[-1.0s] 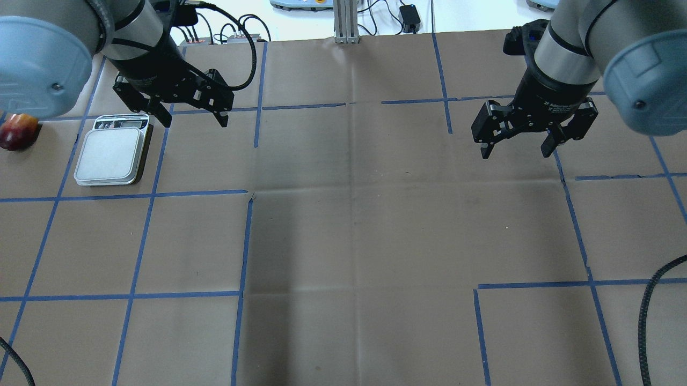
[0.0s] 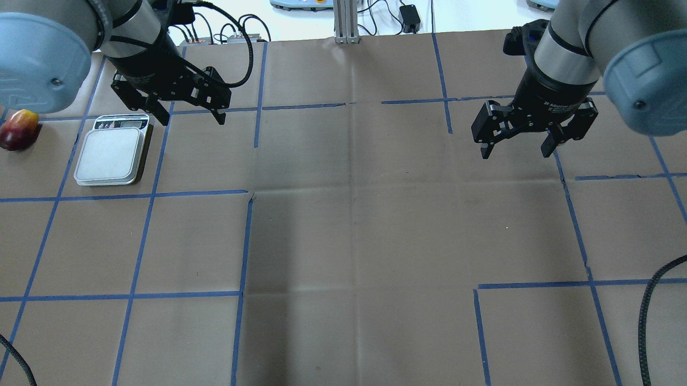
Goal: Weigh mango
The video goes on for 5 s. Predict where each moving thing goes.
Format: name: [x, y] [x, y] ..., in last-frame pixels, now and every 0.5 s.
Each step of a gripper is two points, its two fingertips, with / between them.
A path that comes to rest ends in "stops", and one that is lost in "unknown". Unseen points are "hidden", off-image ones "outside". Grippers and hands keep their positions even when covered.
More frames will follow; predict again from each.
red and yellow mango: [18, 130] [18, 130] [18, 130] [18, 130] [18, 130] [18, 130] [18, 130] [19, 130] [25, 129] [42, 123] [59, 117]
robot's left gripper: [171, 122]/[222, 121] [133, 114]/[182, 111] [58, 112]/[102, 111] outside/[30, 103] outside outside outside/[25, 126] [13, 130]/[39, 134] [11, 126]/[29, 130] outside/[9, 116] [21, 112]/[42, 110]

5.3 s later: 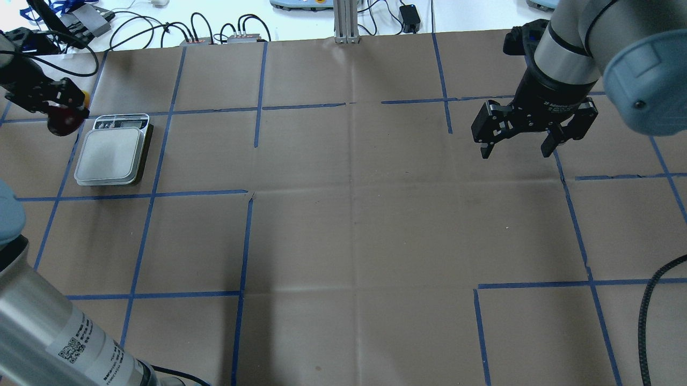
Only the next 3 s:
red and yellow mango: [69, 114] [82, 124] [95, 135] [103, 142] stops
robot's left gripper: [63, 119]/[86, 116] [94, 141]/[117, 138] [89, 141]/[120, 137] [62, 114]/[102, 108] [100, 108]/[146, 99] [166, 117]/[216, 109] [175, 122]/[227, 117]

